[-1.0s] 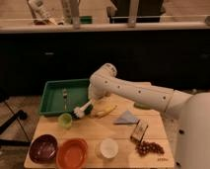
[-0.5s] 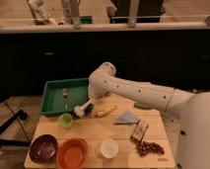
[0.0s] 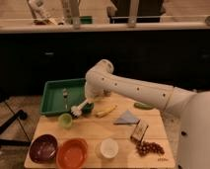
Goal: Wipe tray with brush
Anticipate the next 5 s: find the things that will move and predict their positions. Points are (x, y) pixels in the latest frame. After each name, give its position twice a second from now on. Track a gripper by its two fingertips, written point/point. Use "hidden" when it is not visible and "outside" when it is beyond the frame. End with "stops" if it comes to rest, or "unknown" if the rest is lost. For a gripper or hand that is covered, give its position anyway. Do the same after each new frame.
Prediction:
white dish brush: (82, 106) (78, 102) (78, 99) (78, 96) (79, 93) (82, 94) (85, 95) (86, 92) (79, 92) (81, 97) (80, 96)
robot's right gripper: (88, 100)/(87, 98) (84, 96)/(84, 94) (82, 91)/(81, 89) (81, 87)/(81, 86) (84, 88)/(83, 87) (86, 91)/(86, 89) (89, 91)/(88, 90) (90, 86)/(89, 85) (85, 88)/(84, 87) (86, 92)/(85, 91) (91, 89)/(91, 88)

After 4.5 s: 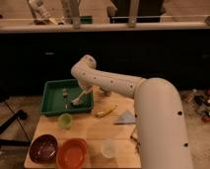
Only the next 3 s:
white dish brush: (81, 97) (80, 96) (79, 95) (78, 95) (79, 98) (82, 97) (85, 95)
robot's right gripper: (86, 92)/(85, 91) (91, 89)/(91, 88) (87, 87)/(86, 86) (83, 91)/(83, 90) (84, 94)/(83, 93) (91, 92)/(90, 91) (91, 90)/(91, 89)

